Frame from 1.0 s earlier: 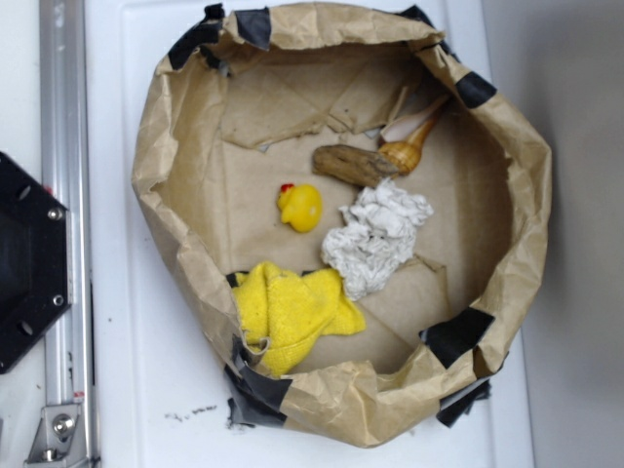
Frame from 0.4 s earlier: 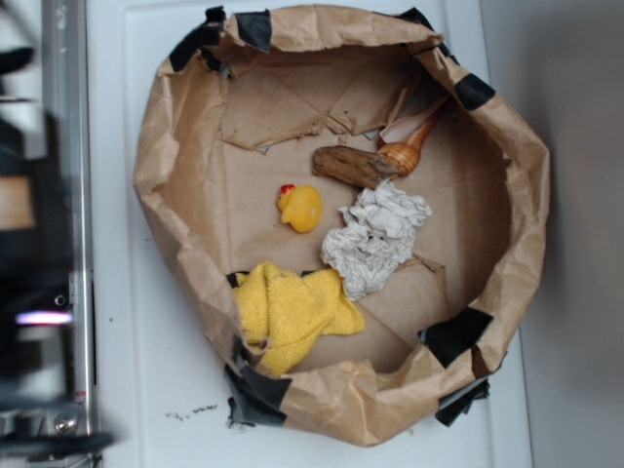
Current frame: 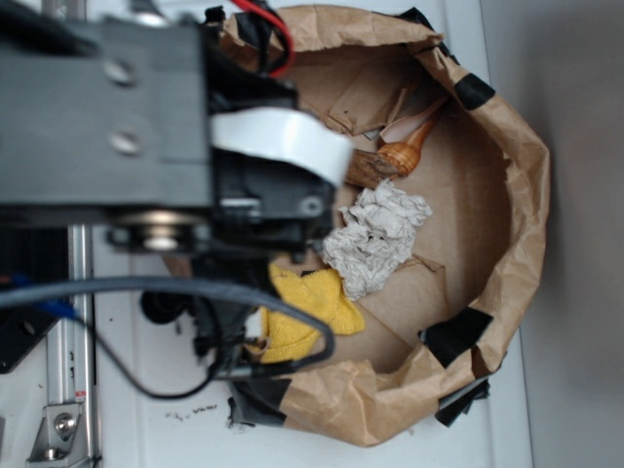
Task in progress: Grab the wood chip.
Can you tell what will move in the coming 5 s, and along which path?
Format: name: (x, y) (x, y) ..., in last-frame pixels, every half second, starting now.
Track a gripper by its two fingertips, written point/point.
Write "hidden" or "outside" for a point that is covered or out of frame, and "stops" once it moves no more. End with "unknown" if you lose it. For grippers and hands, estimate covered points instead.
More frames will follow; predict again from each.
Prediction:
brown wood chip: (355, 166) (355, 166) (355, 166) (355, 166) (355, 166) hidden hidden hidden hidden hidden (277, 144)
yellow rubber duck: hidden hidden (300, 207) (300, 207) (300, 207) (300, 204) (298, 200) (301, 204) (303, 207) (270, 212) (270, 212)
black robot gripper: (239, 273)/(239, 137) (262, 236)/(268, 119) (285, 200)/(297, 102) (301, 200)/(318, 111) (318, 200)/(338, 119) (334, 198)/(355, 123) (349, 195)/(369, 125) (349, 184)/(363, 136) (349, 178)/(360, 143) (318, 178)/(330, 142) (304, 166)/(315, 125)

